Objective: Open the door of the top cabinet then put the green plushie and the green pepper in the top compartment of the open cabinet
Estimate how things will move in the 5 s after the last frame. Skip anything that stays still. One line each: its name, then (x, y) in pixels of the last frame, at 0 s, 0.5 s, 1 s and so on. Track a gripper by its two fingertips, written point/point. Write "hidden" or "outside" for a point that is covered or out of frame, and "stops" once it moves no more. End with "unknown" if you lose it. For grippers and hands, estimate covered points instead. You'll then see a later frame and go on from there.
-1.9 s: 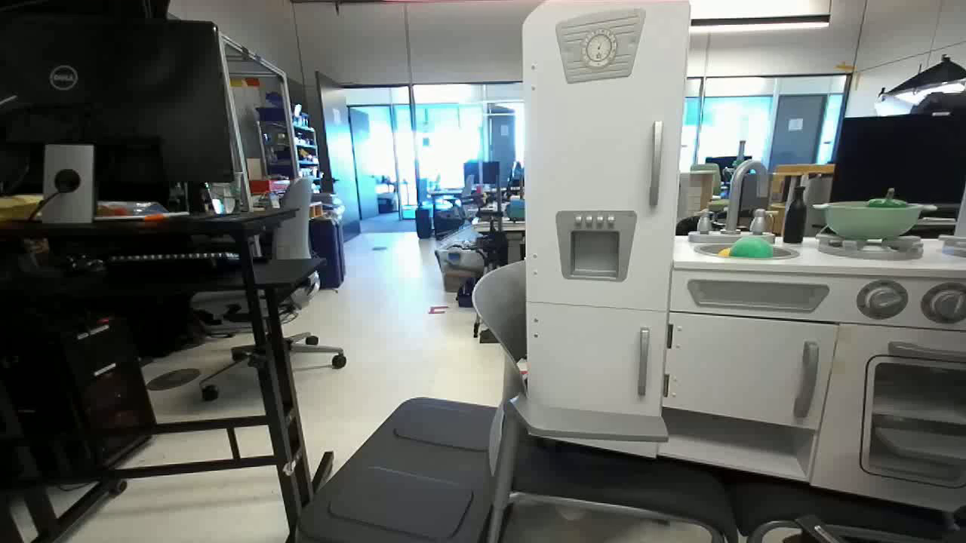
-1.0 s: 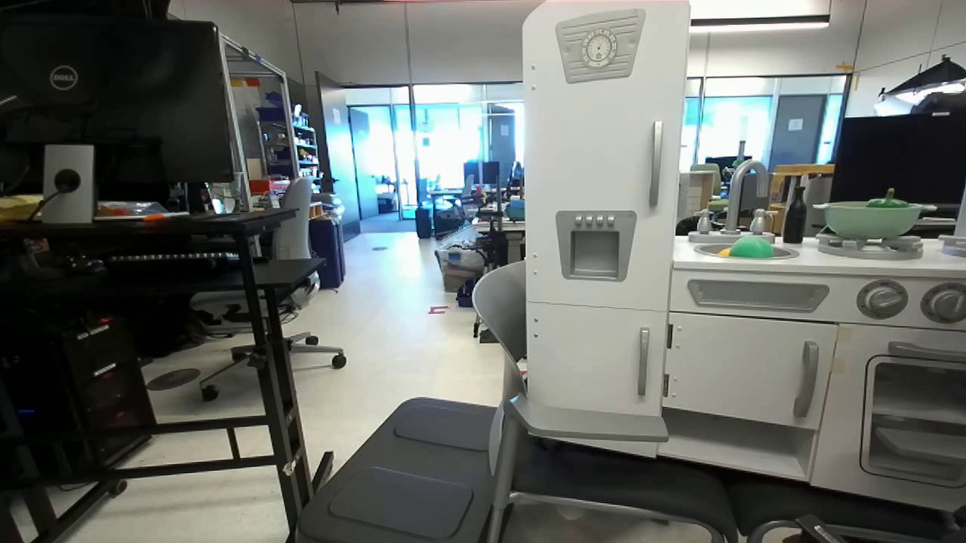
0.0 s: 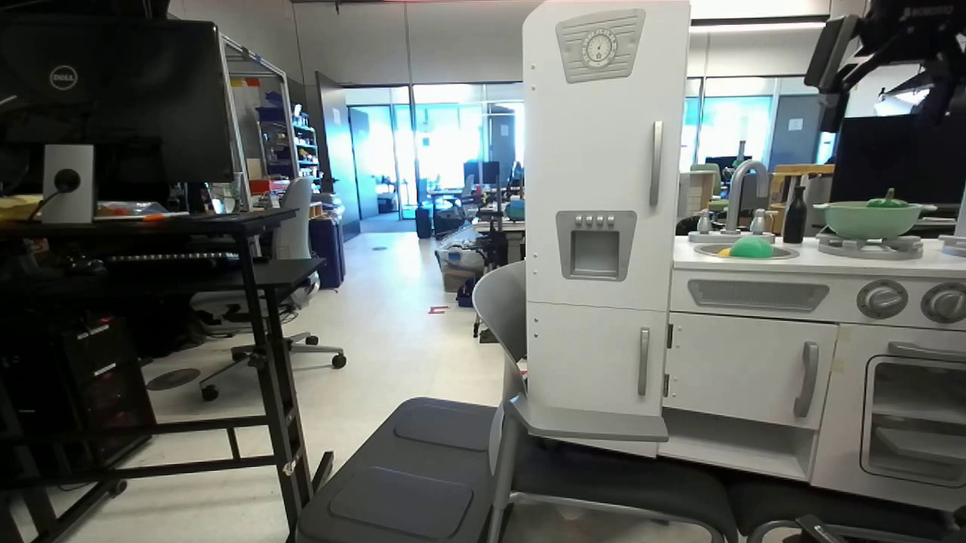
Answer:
white cabinet door with ice dispenser: (602, 154) (602, 154) (602, 154) (602, 154) (602, 154) (602, 154) (603, 154) (604, 152) (600, 154) (594, 155) (577, 157)
gripper: (925, 127)/(834, 133) (840, 123)/(756, 129) (736, 151)/(669, 157) (700, 172)/(639, 178) (696, 165)/(637, 173) (686, 168)/(629, 176) (677, 173)/(647, 177) (665, 176)/(650, 178) (658, 179)/(648, 179) (644, 181)/(634, 181) (608, 214)/(574, 215)

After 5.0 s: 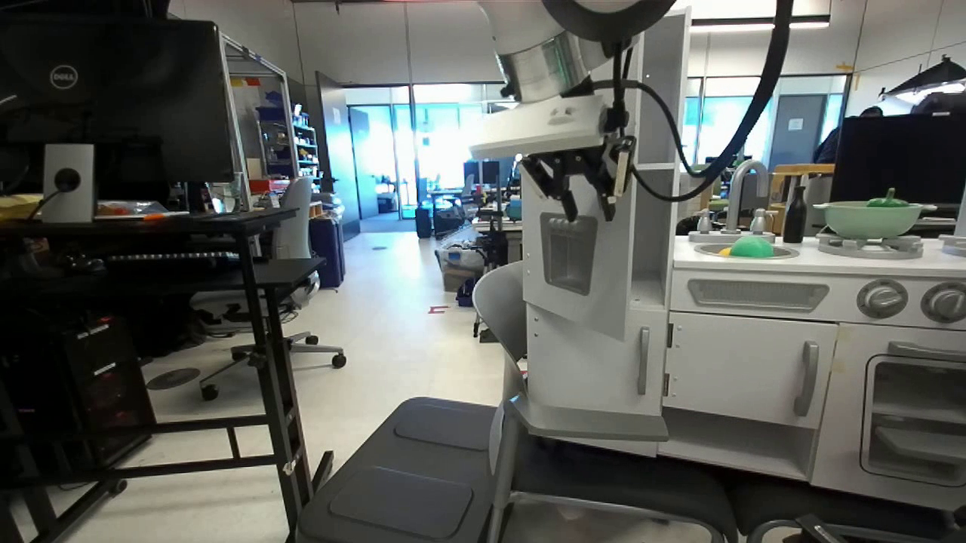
white cabinet door with ice dispenser: (577, 157) (555, 158) (523, 159) (482, 161) (456, 159) stops
gripper: (608, 214)/(574, 215) (583, 221)/(514, 228) (622, 138)/(542, 162) (795, 70)/(716, 100) (877, 131)/(813, 153) (835, 196)/(786, 206) (766, 233)/(728, 236) (746, 247)/(710, 248) (770, 240)/(732, 247) (774, 248)/(736, 259) (785, 240)/(748, 250)

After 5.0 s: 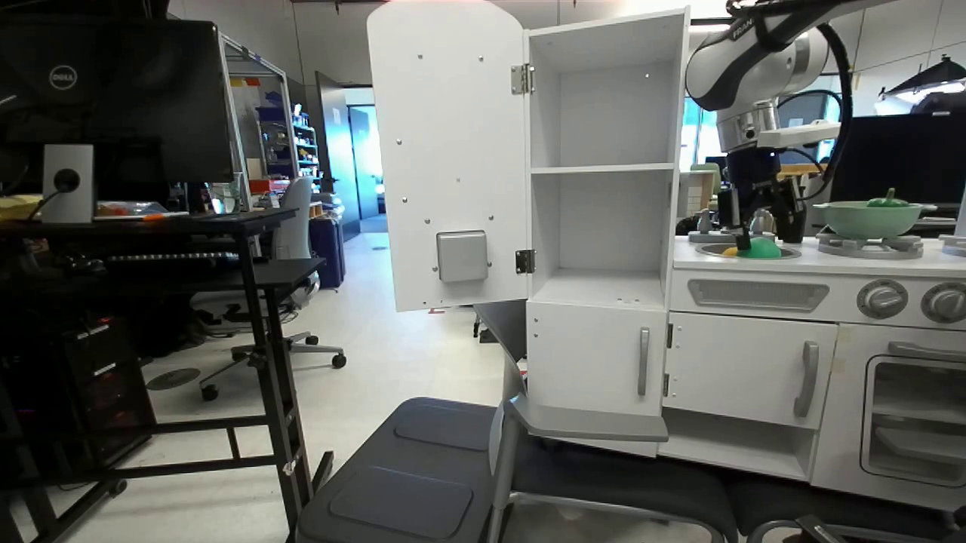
green plushie: (759, 252) (760, 252) (763, 252) (762, 252) (758, 241) (740, 204) (741, 178) (745, 172) (727, 170) (673, 145) (633, 134)
gripper: (785, 240)/(748, 250) (789, 245)/(751, 255) (787, 251)/(758, 258) (779, 256)/(770, 259) (777, 243)/(770, 244) (765, 198)/(759, 199) (759, 176)/(755, 176) (771, 168)/(769, 169) (748, 172)/(745, 173) (681, 136)/(674, 139) (647, 136)/(639, 139)

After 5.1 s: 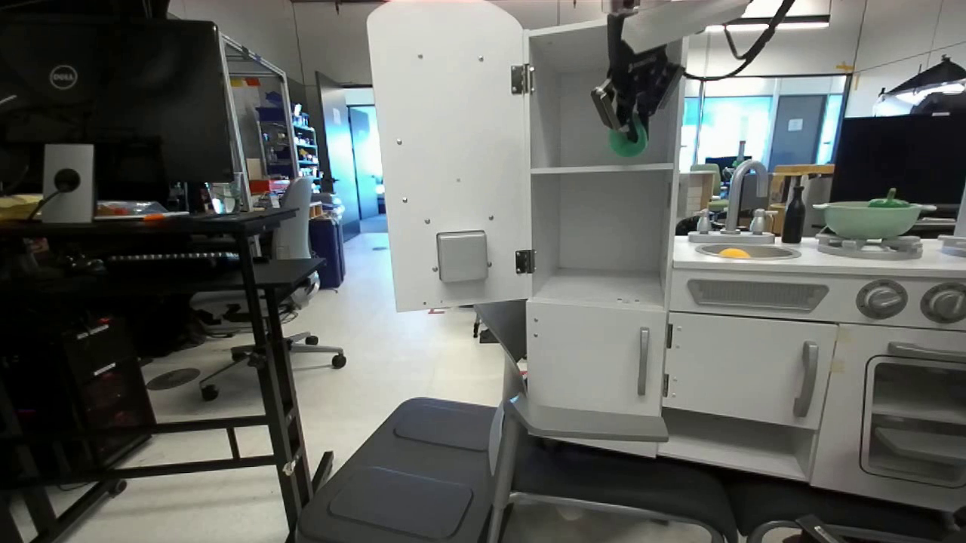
green plushie: (628, 137) (604, 147) (597, 149) stops
gripper: (640, 139)/(632, 142) (612, 149)/(604, 153) (614, 149)/(585, 162) (616, 142)/(573, 163) (609, 141)/(566, 164) (660, 141)/(613, 167) (820, 111)/(758, 137) outside/(928, 128) outside/(908, 141) (945, 128)/(871, 135) (933, 149)/(862, 158)

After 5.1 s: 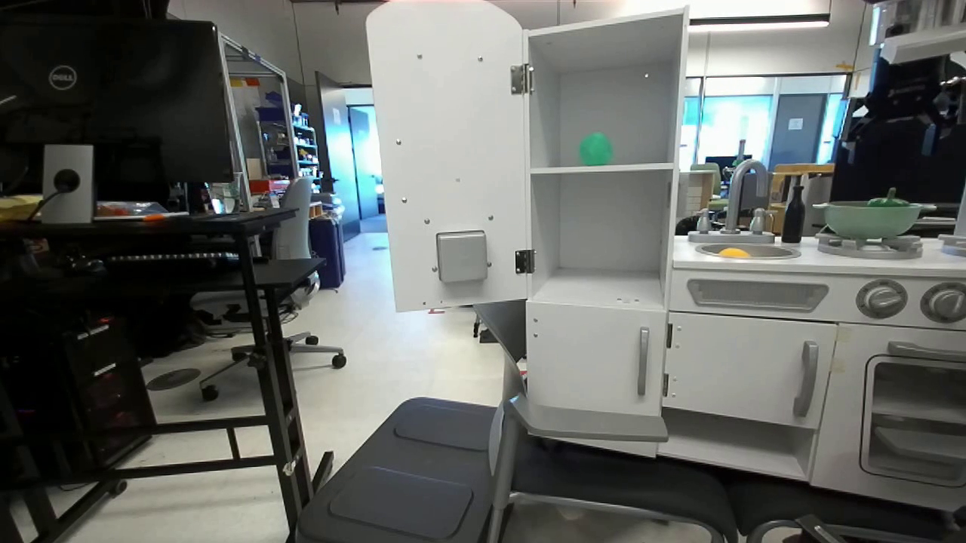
green bell pepper: (886, 213) (886, 213) (885, 213) (883, 213) (880, 213) (884, 213) (891, 213) (891, 213) (888, 213) (873, 214) (846, 216)
pale green bowl: (871, 220) (871, 220) (870, 220) (868, 220) (866, 220) (868, 220) (875, 220) (874, 220) (871, 220) (857, 222) (830, 225)
gripper: (928, 156)/(858, 165) (923, 178)/(857, 189) (915, 198)/(853, 209) (893, 207)/(836, 217) (898, 210)/(842, 220) (903, 213)/(848, 222) (912, 210)/(858, 218) (906, 208)/(853, 214) (901, 208)/(850, 214) (900, 211)/(851, 217) (836, 234)/(816, 236)

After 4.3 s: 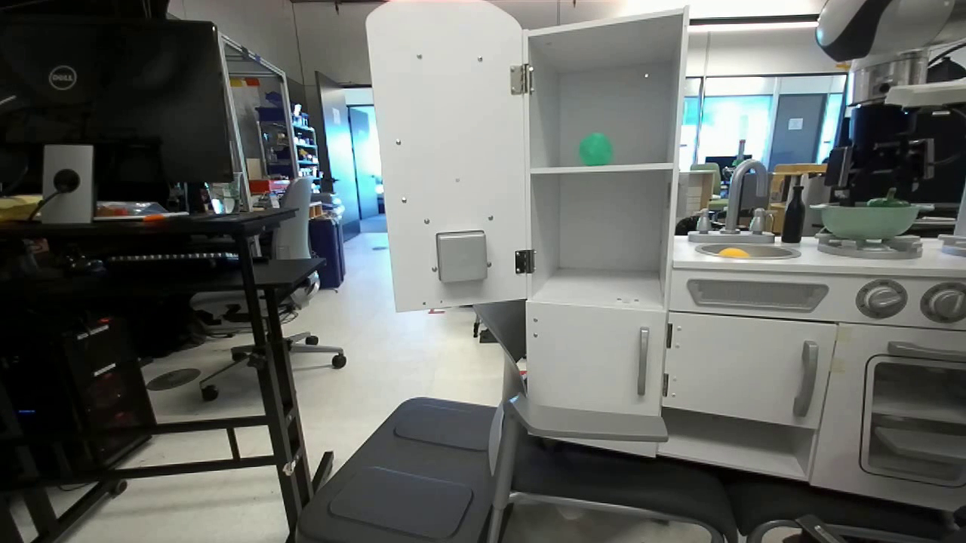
green bell pepper: (886, 213) (858, 215) (831, 217) (882, 203) (929, 193) (907, 177) (863, 142) (830, 102) (796, 90) (719, 84) (645, 109)
pale green bowl: (869, 220) (842, 224) (816, 227) (824, 224) (807, 221) (797, 223) stops
gripper: (903, 208)/(851, 214) (864, 227)/(831, 231) (821, 236)/(809, 237) (866, 221)/(853, 222) (921, 210)/(907, 212) (901, 200)/(888, 202) (849, 157)/(838, 158) (809, 127)/(803, 127) (777, 119)/(774, 119) (681, 102)/(674, 104) (633, 127)/(622, 133)

